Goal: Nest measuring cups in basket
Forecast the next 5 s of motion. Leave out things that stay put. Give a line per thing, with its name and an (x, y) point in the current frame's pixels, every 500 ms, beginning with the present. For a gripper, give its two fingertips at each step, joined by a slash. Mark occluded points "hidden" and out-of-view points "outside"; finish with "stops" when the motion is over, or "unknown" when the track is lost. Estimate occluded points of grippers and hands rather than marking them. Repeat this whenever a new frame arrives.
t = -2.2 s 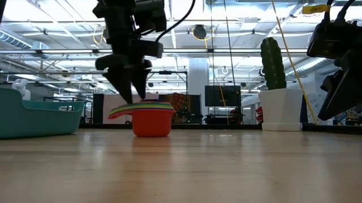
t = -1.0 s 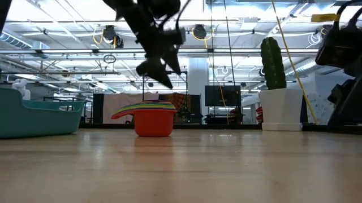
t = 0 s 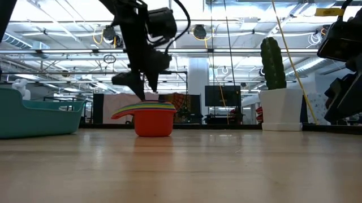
robot's left gripper: (157, 92)/(146, 100) (149, 94)/(141, 99) (162, 92)/(155, 98) (153, 105)/(146, 109) (136, 109)/(129, 111) (131, 110)/(124, 111) (132, 99)/(126, 101) (138, 75)/(130, 74) (140, 82)/(128, 82) (146, 81)/(132, 80) (151, 95)/(135, 99)
robot's right gripper: (340, 108)/(329, 117) (346, 104)/(333, 115) (346, 103)/(334, 114) (350, 103)/(337, 115) (350, 103)/(337, 114) (350, 103)/(337, 114) (350, 104)/(337, 115) (351, 106)/(337, 116) (351, 106)/(338, 116) (351, 106)/(338, 116) (354, 104)/(340, 115)

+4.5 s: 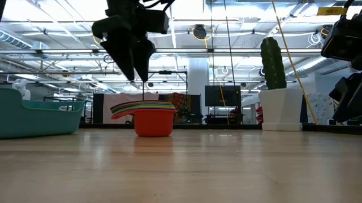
stack of colorful measuring cups: (150, 116) (150, 116) (151, 116) (152, 117) (156, 117) (160, 117) (161, 117) (160, 117) (159, 117) (158, 117) (153, 117)
robot's left gripper: (146, 81)/(132, 80) (151, 95)/(135, 99) (157, 98)/(142, 103) (158, 113)/(143, 123) (161, 115)/(152, 124) (165, 116)/(160, 121) (162, 119)/(160, 121) (164, 118)/(159, 122) (165, 114)/(157, 125) (162, 116)/(154, 123) (155, 116)/(145, 123)
robot's right gripper: (351, 106)/(338, 116) (354, 104)/(340, 115) (356, 104)/(342, 116) (356, 103)/(342, 115) (356, 101)/(342, 114) (356, 101)/(343, 114) (356, 101)/(343, 114) (361, 100)/(347, 114) (361, 96)/(347, 112) outside/(349, 109) outside/(350, 106)

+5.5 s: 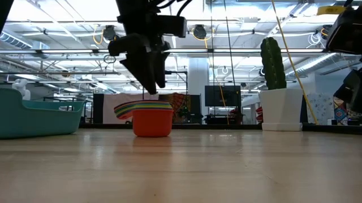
robot's left gripper: (164, 88)/(154, 94) (138, 86)/(124, 92) (140, 89)/(123, 90) (139, 106)/(119, 113) (142, 112)/(123, 120) (138, 115)/(121, 122) (133, 117)/(126, 120) (133, 118)/(125, 121) (132, 118)/(125, 120) (131, 118)/(125, 120) (126, 119)/(120, 120)
robot's right gripper: outside/(360, 106) outside stops

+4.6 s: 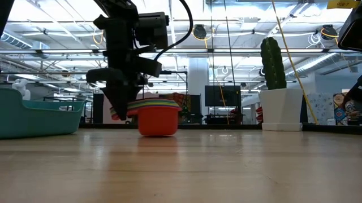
stack of colorful measuring cups: (153, 115) (148, 114) (147, 104) (136, 84) (108, 69) (81, 57) (69, 55) (45, 68) (30, 87) (29, 102) (30, 106)
robot's left gripper: (130, 119)/(124, 120) (125, 119)/(118, 120) (128, 107)/(122, 108) (114, 89)/(110, 90) (84, 72)/(83, 73) (51, 59)/(53, 59) (42, 55)/(47, 55) outside outside outside outside

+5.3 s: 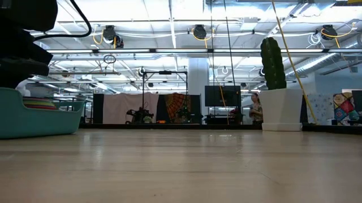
robot's left gripper: outside outside outside/(12, 84) (79, 65)/(89, 61) (92, 96)/(100, 96) (83, 113)/(91, 116) (79, 114)/(86, 119) (68, 113)/(74, 119) (91, 92)/(96, 97) outside (108, 2)/outside
robot's right gripper: outside outside outside outside outside outside outside outside outside (346, 24)/(323, 45) (280, 24)/(271, 36)

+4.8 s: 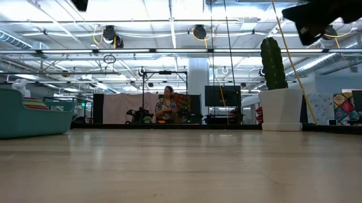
robot's left gripper: outside (107, 28)/(98, 14) (113, 48)/(105, 38) (107, 65)/(100, 57) (105, 65)/(101, 61) (101, 63)/(101, 63) (94, 68)/(94, 68) (88, 58)/(88, 58) (88, 60)/(88, 60) (83, 70)/(83, 70) (82, 64)/(81, 63)
robot's right gripper: outside/(284, 10) (269, 49)/(262, 60) (261, 66)/(256, 74) (263, 74)/(259, 80) (261, 76)/(258, 82) (261, 39)/(261, 39) (266, 39)/(266, 39) (275, 42)/(275, 42) (284, 47)/(284, 47) (287, 52)/(287, 52) (294, 47)/(294, 47)

